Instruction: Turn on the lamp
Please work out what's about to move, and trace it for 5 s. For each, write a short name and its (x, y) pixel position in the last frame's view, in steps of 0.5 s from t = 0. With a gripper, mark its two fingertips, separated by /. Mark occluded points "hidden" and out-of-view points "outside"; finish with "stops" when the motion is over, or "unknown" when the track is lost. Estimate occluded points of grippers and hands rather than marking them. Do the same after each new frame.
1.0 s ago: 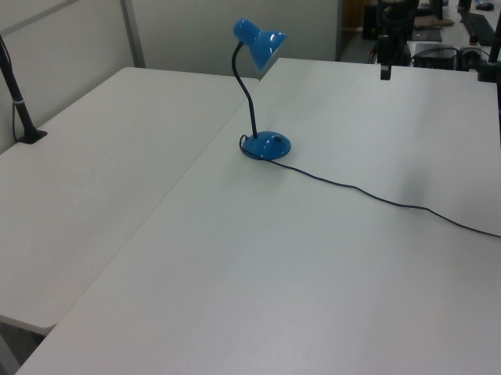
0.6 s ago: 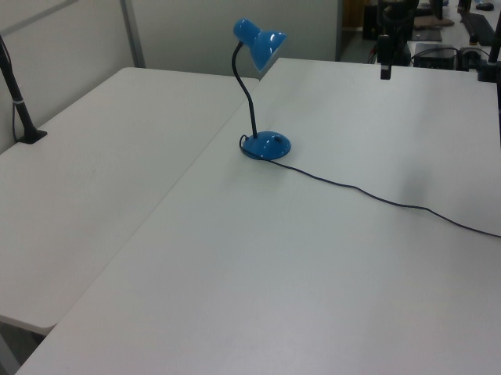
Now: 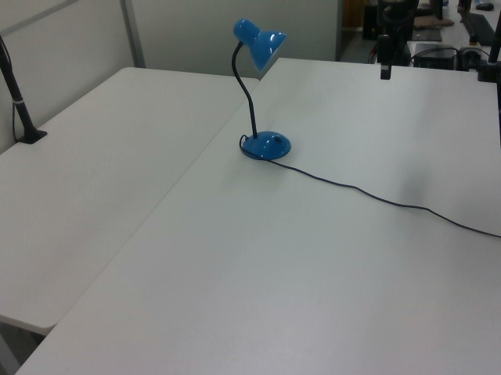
gripper: (397, 66)/(386, 79) (397, 66)/(386, 79) (394, 73)/(389, 82) (365, 85)/(365, 85) (320, 110)/(320, 110) (298, 120)/(298, 120) (288, 126)/(288, 126) (280, 138)/(280, 138) (278, 138)/(278, 138) (274, 138)/(274, 138) (271, 137)/(271, 138)

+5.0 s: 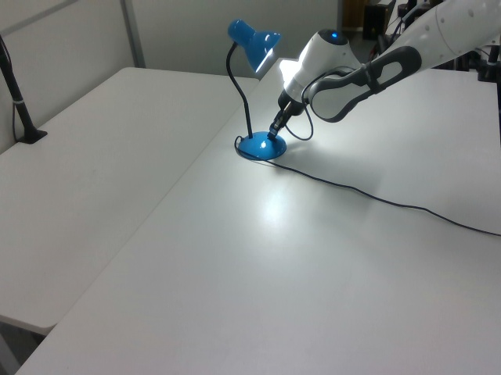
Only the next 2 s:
gripper: (271, 137)/(271, 138) (270, 138)/(270, 138) (270, 137)/(270, 137) (279, 118)/(278, 118) (331, 100)/(323, 107)

